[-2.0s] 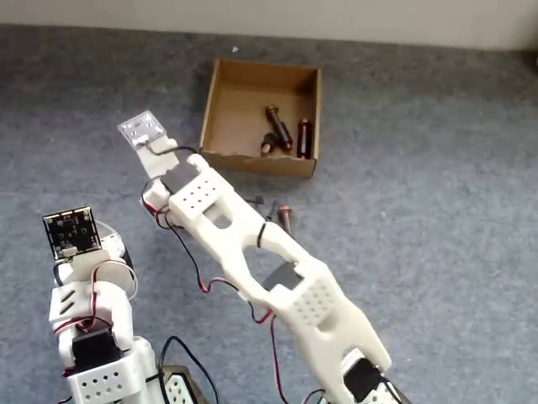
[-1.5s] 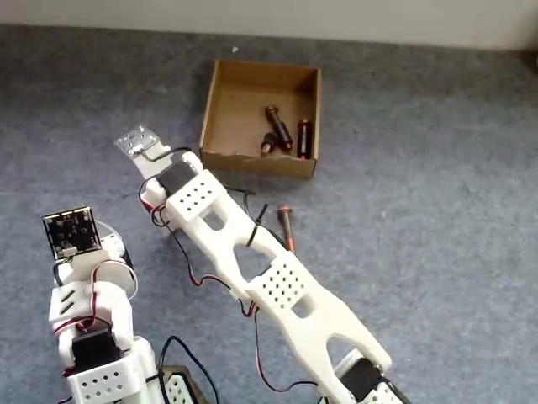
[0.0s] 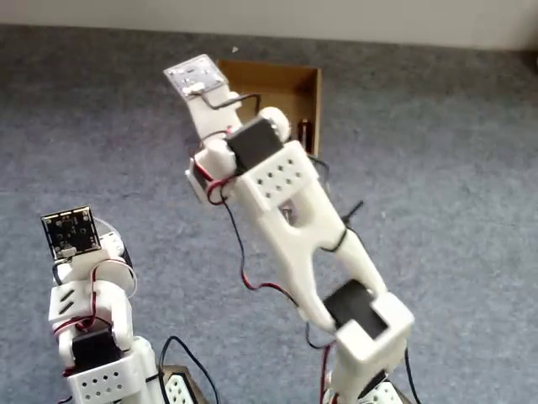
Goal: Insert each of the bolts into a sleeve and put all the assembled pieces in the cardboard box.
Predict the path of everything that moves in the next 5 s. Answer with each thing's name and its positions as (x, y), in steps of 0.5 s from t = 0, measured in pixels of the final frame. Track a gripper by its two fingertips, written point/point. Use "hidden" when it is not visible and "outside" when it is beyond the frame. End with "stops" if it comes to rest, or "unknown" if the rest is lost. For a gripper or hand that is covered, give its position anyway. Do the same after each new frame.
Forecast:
black sleeve: hidden hidden hidden (350, 238) (362, 231) (377, 228) (382, 227) stops
left gripper: (93, 251)/(102, 249) (105, 249)/(113, 248) (117, 247)/(125, 247) (130, 242)/(138, 243) (148, 226)/(156, 229) (196, 217)/(209, 222) (231, 215)/(250, 222) (250, 216)/(274, 224) (270, 218)/(298, 226) (285, 220)/(303, 227) (284, 213)/(295, 218)
right gripper: (224, 185)/(240, 175) (265, 205)/(281, 200) (305, 225)/(323, 224) (340, 240)/(359, 243) (352, 230)/(370, 236) (366, 226)/(384, 233) (372, 225)/(390, 233) stops

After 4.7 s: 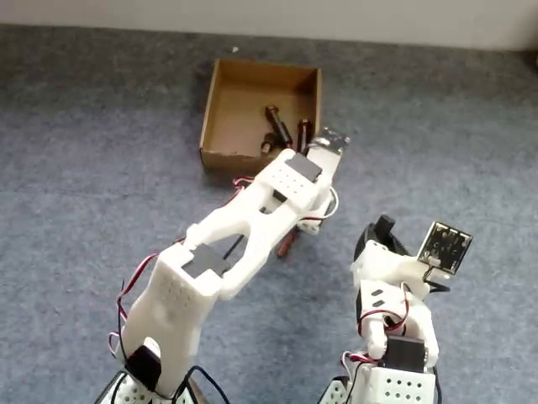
black sleeve: (382, 227) (382, 227) (375, 227) (338, 227) (274, 231) (245, 223) (246, 222) (243, 226) (251, 219) (280, 203) (326, 184)
copper bolt: (294, 232) (281, 221) (265, 210) (241, 192) (218, 183) (217, 187) (222, 190) (229, 193) (245, 204) (279, 197) (328, 181)
left gripper: (293, 221)/(303, 226) (278, 209)/(289, 213) (262, 197)/(274, 201) (236, 183)/(251, 185) (211, 180)/(230, 180) (209, 184)/(230, 183) (214, 188)/(236, 187) (219, 189)/(240, 189) (232, 191)/(253, 199) (229, 194)/(258, 204) (215, 202)/(239, 209)
right gripper: (372, 225)/(390, 233) (372, 225)/(390, 233) (364, 224)/(382, 232) (327, 227)/(346, 229) (264, 234)/(282, 225) (235, 235)/(254, 215) (236, 235)/(254, 212) (231, 237)/(248, 215) (241, 231)/(257, 205) (269, 213)/(290, 193) (311, 187)/(338, 181)

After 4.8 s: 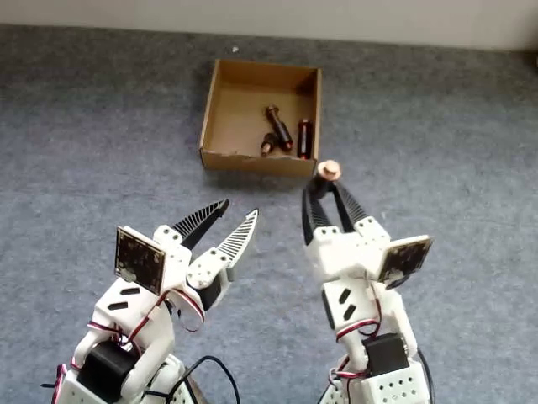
black sleeve: (321, 183) (333, 185) (335, 198) (307, 131) (274, 121) (277, 130) (274, 136) (272, 142) stops
copper bolt: (323, 181) (335, 182) (336, 195) (307, 129) (274, 120) (276, 127) (273, 133) (271, 139) stops
copper bolt with black sleeve: (279, 128) (279, 128) (279, 128) (279, 128) hidden (279, 128) (283, 126) (287, 124) stops
copper bolt with black sleeve: (268, 144) (268, 144) (268, 144) (268, 144) hidden (265, 146) (251, 143) (238, 140) (233, 139) (236, 138) (238, 138)
left gripper: (228, 199)/(257, 209) (196, 206)/(210, 210) (173, 212)/(179, 214) (171, 217)/(178, 219) (171, 220)/(177, 221) (171, 220)/(177, 221) (171, 220)/(177, 221) (171, 220)/(177, 221) (171, 222)/(177, 223) (168, 246)/(174, 247) (163, 278)/(170, 280)
right gripper: (306, 189)/(334, 181) (319, 186)/(345, 182) (322, 196)/(344, 195) (294, 133)/(316, 130) (265, 125)/(284, 121) (265, 130)/(288, 126) (283, 156)/(299, 152) (301, 181)/(310, 177) (314, 204)/(320, 202) (317, 247)/(324, 244) (317, 272)/(324, 269)

